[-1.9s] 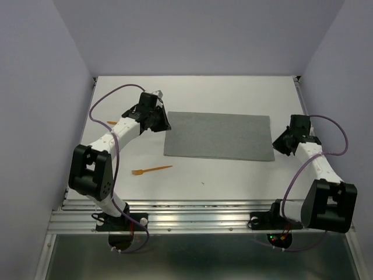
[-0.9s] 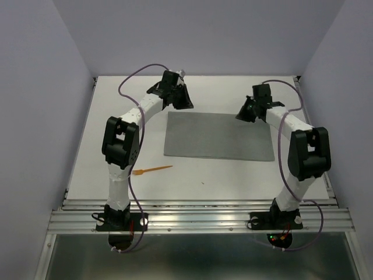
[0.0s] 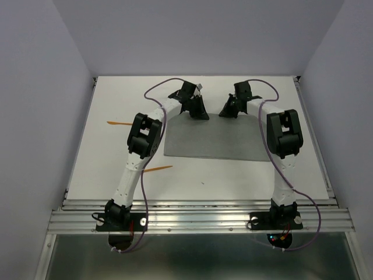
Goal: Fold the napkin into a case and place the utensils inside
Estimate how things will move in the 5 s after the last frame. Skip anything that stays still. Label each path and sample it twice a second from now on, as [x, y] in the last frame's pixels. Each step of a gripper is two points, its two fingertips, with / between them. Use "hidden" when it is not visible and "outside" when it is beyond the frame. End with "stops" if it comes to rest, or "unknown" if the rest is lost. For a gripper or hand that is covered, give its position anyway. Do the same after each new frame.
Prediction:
robot's left gripper: [209, 118]/[209, 118] [209, 119]/[209, 119] [206, 119]/[206, 119] [206, 119]/[206, 119] [203, 119]/[203, 119] [188, 116]/[188, 116] [173, 114]/[173, 114] [167, 118]/[167, 118] [157, 125]/[165, 122] [161, 136]/[168, 134] [166, 134]/[166, 134]
robot's right gripper: [219, 115]/[219, 115] [215, 114]/[215, 114] [228, 115]/[228, 115] [245, 117]/[245, 117] [259, 119]/[259, 119] [263, 120]/[263, 120] [263, 120]/[263, 120] [261, 120]/[261, 120] [265, 124]/[268, 127] [265, 132]/[269, 135] [265, 134]/[270, 139]

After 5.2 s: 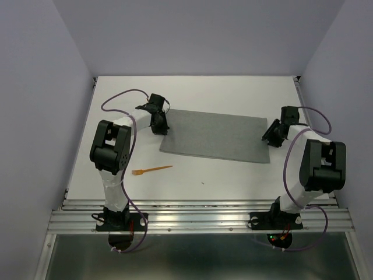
grey cloth napkin: [216, 136] [215, 136] [214, 136] [208, 135] [202, 134] [208, 136] [213, 137] [216, 137] stops
robot's left gripper: [166, 134]/[166, 134] [164, 132]/[164, 132] [165, 130]/[165, 130] [160, 126]/[160, 126] [170, 115]/[170, 115] [201, 115]/[201, 115] [216, 119]/[216, 119] [226, 127]/[226, 127] [232, 127]/[232, 127] [225, 124]/[237, 126] [194, 126]/[200, 126]
robot's right gripper: [264, 140]/[268, 143] [265, 142]/[268, 144] [268, 143]/[272, 145] [258, 143]/[258, 143] [239, 142]/[239, 142] [238, 141]/[238, 141] [256, 144]/[256, 144] [247, 141]/[247, 142] [243, 140]/[243, 140] [253, 145]/[253, 145] [237, 129]/[239, 130]

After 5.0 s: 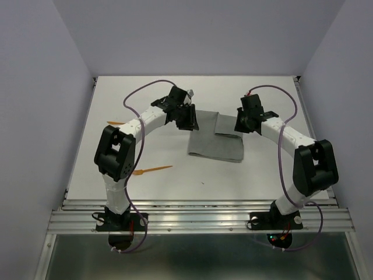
robot's left gripper: [194, 129]/[199, 129] [199, 146]/[199, 146] [195, 151]/[195, 151] [195, 151]/[195, 151] [195, 151]/[195, 151] [193, 146]/[193, 146] [190, 148]/[190, 148] [193, 139]/[193, 139] [203, 121]/[203, 121] [198, 119]/[198, 119] [194, 136]/[194, 136]
robot's right gripper: [235, 129]/[238, 129] [213, 129]/[217, 129] [211, 136]/[214, 136] [227, 126]/[229, 126] [237, 114]/[239, 114] [244, 125]/[246, 126] [242, 116]/[243, 116] [242, 118]/[242, 118] [245, 117]/[246, 117] [236, 154]/[237, 154] [236, 154]/[237, 154]

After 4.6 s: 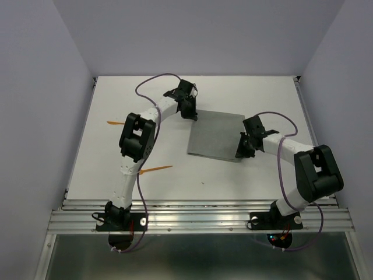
robot's left gripper: [197, 119]/[197, 119] [194, 139]/[194, 139] [192, 149]/[192, 149] [192, 158]/[192, 158] [191, 156]/[191, 156] [190, 147]/[190, 147] [190, 147]/[190, 147] [190, 147]/[190, 147] [180, 138]/[180, 138] [170, 129]/[170, 129] [169, 130]/[169, 130]
robot's right gripper: [237, 155]/[237, 155] [237, 154]/[237, 154] [238, 153]/[239, 153] [241, 149]/[244, 150] [243, 153]/[246, 154] [242, 157]/[245, 158] [243, 157]/[243, 157] [243, 157]/[243, 157] [230, 141]/[230, 141] [205, 123]/[205, 123] [196, 120]/[196, 120]

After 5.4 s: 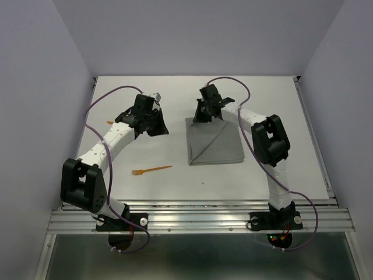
robot's left gripper: [168, 132]/[168, 132] [168, 133]/[168, 133] [168, 133]/[168, 133] [167, 135]/[167, 135] [181, 139]/[181, 139] [199, 153]/[199, 153] [199, 152]/[199, 152] [197, 152]/[197, 152] [195, 153]/[195, 153] [195, 155]/[195, 155] [193, 157]/[193, 157]
robot's right gripper: [193, 121]/[193, 121] [194, 121]/[194, 121] [194, 120]/[194, 120] [193, 120]/[194, 121] [204, 117]/[206, 118] [222, 127]/[222, 127] [226, 122]/[226, 122] [230, 120]/[230, 120] [228, 119]/[228, 119] [215, 129]/[215, 129] [214, 133]/[214, 133]

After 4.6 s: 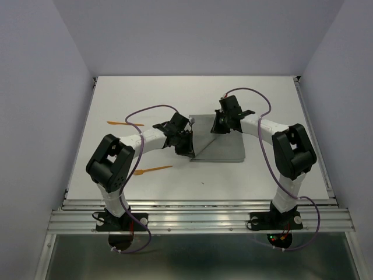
robot's left gripper: [195, 156]/[195, 156] [193, 157]/[193, 157] [197, 149]/[197, 149] [196, 150]/[196, 150] [183, 121]/[189, 120] [188, 124]/[197, 123] [190, 121]/[195, 121] [193, 122]/[193, 122] [187, 129]/[187, 129] stops
robot's right gripper: [213, 131]/[213, 131] [215, 133]/[215, 133] [231, 115]/[231, 115] [233, 116]/[233, 116] [234, 105]/[234, 105] [236, 123]/[237, 124] [236, 122]/[236, 122] [232, 124]/[233, 124] [207, 140]/[210, 140] [189, 157]/[197, 154] [188, 159]/[196, 156]

